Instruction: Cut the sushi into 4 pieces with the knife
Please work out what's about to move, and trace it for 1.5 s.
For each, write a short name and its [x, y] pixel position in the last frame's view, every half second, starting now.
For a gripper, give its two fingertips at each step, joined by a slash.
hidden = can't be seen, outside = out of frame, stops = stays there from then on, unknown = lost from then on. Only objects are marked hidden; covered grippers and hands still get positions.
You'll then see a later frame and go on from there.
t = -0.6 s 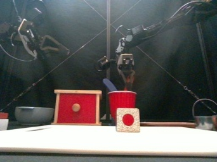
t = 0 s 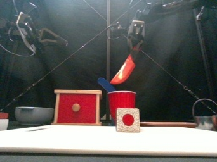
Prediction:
red plastic knife: [125, 69] [127, 49] [119, 58] [115, 65]
left gripper: [67, 44]/[45, 54] [67, 37]/[47, 50] [76, 42]/[64, 53] [92, 54]/[93, 64]
right gripper: [134, 60]/[131, 57] [140, 46]/[138, 43] [134, 55]/[133, 52] [131, 62]/[130, 60]

